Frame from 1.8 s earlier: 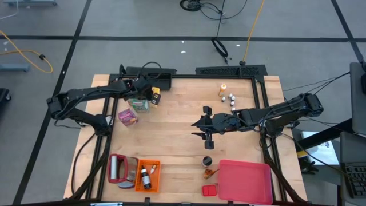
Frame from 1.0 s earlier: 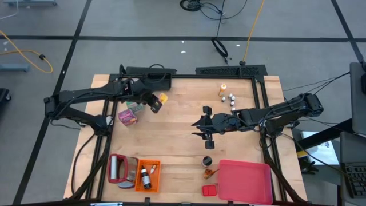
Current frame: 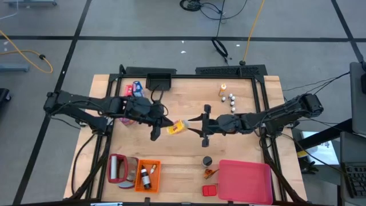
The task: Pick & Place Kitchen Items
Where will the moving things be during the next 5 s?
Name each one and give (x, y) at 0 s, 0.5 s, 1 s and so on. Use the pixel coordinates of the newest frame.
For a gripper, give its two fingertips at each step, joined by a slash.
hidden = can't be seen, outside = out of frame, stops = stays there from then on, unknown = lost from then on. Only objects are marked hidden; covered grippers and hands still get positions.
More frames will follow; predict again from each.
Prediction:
yellow snack box: (177, 128) (180, 127) (181, 127) (182, 127) (193, 132) (208, 146) (223, 161) (228, 166) stops
robot's left gripper: (174, 124)/(174, 124) (178, 124)/(178, 124) (179, 124)/(179, 124) (179, 124)/(179, 124) (174, 114)/(175, 118) stops
robot's right gripper: (187, 127)/(188, 120) (187, 127)/(187, 120) (187, 126)/(187, 122) (187, 125)/(187, 125) (199, 130)/(199, 130) (218, 150)/(218, 150) (231, 162)/(231, 162) (236, 167)/(236, 167) (234, 162)/(234, 162) stops

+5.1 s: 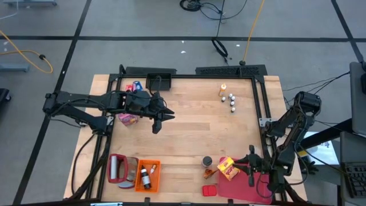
robot's right gripper: (232, 165)/(232, 162) (231, 163)/(231, 158) (231, 163)/(231, 157) (230, 163)/(231, 156) (220, 162)/(220, 155) (212, 162)/(211, 154) (211, 162)/(208, 152) (209, 154)/(206, 143) (219, 118)/(223, 111) (227, 108)/(234, 104) (231, 108)/(237, 104)

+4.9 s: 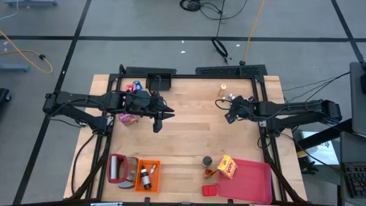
small white-capped bottle: hidden hidden hidden hidden hidden hidden hidden (205, 117) (203, 118) (202, 119) (195, 120)
robot's left gripper: (174, 111)/(175, 115) (174, 111)/(175, 115) (174, 111)/(175, 115) (174, 111)/(175, 115) (174, 111)/(175, 115) (176, 112)/(177, 116) (189, 115)/(189, 119) (199, 117)/(199, 124) (201, 117)/(202, 125) (201, 121)/(201, 122) (198, 121)/(198, 123)
robot's right gripper: (230, 109)/(236, 104) (232, 109)/(239, 106) (230, 111)/(236, 108) (230, 110)/(232, 109) (225, 110)/(227, 109) (212, 108)/(213, 106) (205, 113)/(206, 111) (203, 116)/(204, 114) (199, 119)/(200, 117) (199, 119)/(200, 117) (199, 122)/(200, 117)

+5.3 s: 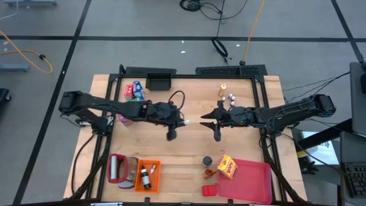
small white-capped bottle: (185, 122) (170, 141) (156, 160) (152, 166) stops
small amber bottle: (153, 169) (153, 169) (153, 169) (153, 169) (153, 169) (154, 172) (154, 176) (154, 179) stops
robot's left gripper: (183, 124)/(183, 126) (160, 144)/(160, 146) (152, 162)/(152, 164) (150, 168)/(150, 170) (149, 166)/(149, 169) (148, 165)/(149, 171) (149, 148)/(152, 154) (139, 127)/(142, 132) (129, 116)/(132, 121) (123, 111)/(128, 119) (121, 110)/(126, 118)

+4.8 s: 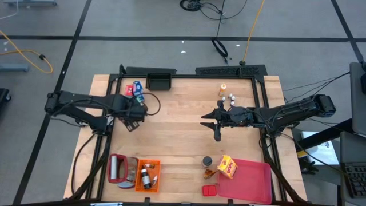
purple carton: hidden hidden (129, 117) (129, 117) (132, 120) (156, 130) (173, 129) (189, 128) (197, 127) (199, 125) (200, 124)
robot's left gripper: (122, 111)/(127, 118) (116, 112)/(121, 120) (118, 114)/(122, 120) (118, 118)/(119, 119) (121, 121)/(122, 122) (147, 128)/(147, 129) (168, 128)/(168, 129) (181, 125)/(181, 127) (186, 122)/(186, 123) stops
robot's right gripper: (200, 122)/(201, 117) (200, 122)/(201, 117) (200, 122)/(201, 117) (200, 122)/(201, 117) (201, 123)/(201, 118) (200, 122)/(200, 117) (199, 122)/(200, 117) (198, 125)/(199, 119) (198, 128)/(199, 117) (194, 128)/(195, 118) (195, 125)/(195, 122)

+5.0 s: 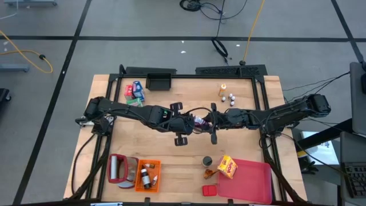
purple carton: (200, 124) (200, 125) (211, 144) (225, 158) (232, 161) (233, 161) (235, 161) (235, 162) (240, 164) (246, 167) (253, 169)
robot's left gripper: (188, 122)/(188, 125) (183, 116)/(184, 123) (178, 112)/(179, 119) (178, 112)/(179, 119) (178, 112)/(180, 119) (178, 112)/(180, 119) (178, 112)/(180, 119) (178, 112)/(180, 119) (179, 112)/(180, 119) (177, 111)/(179, 118) (165, 101)/(168, 108)
robot's right gripper: (195, 125)/(195, 122) (198, 126)/(199, 124) (212, 146)/(211, 144) (226, 161)/(226, 158) (234, 164)/(233, 162) (235, 163)/(233, 159) (236, 165)/(232, 157) (237, 166)/(232, 158) (237, 167)/(232, 157) (234, 162)/(230, 152) (231, 157)/(227, 148)

